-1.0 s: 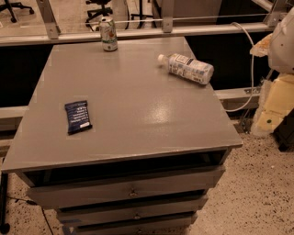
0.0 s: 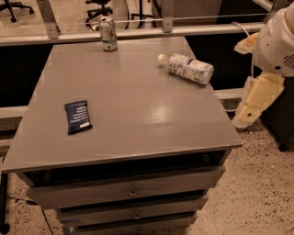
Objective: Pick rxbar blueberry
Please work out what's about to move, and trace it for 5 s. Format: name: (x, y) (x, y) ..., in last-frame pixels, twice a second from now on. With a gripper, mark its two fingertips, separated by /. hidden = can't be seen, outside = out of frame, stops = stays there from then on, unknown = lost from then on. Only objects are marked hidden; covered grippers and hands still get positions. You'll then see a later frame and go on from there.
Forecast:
robot gripper: (238, 124)/(236, 49) (191, 119)/(184, 50) (160, 118)/(150, 52) (138, 118)/(127, 56) (122, 116)/(113, 59) (106, 115)/(99, 62) (97, 118)/(93, 70) (93, 124)/(92, 80) (85, 127)/(87, 84) (79, 131)/(82, 86) (76, 131)/(79, 91)

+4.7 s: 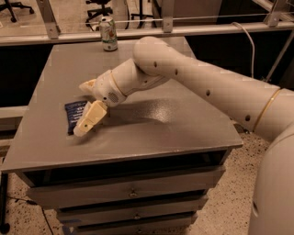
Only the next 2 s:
dark blue RXBAR snack bar: (78, 117) (78, 117) (78, 117) (81, 116) (90, 113)
robot gripper: (77, 133)/(80, 87) (75, 130)/(78, 92) (72, 127)/(75, 98) (74, 118)/(76, 100) (85, 97)/(83, 94)

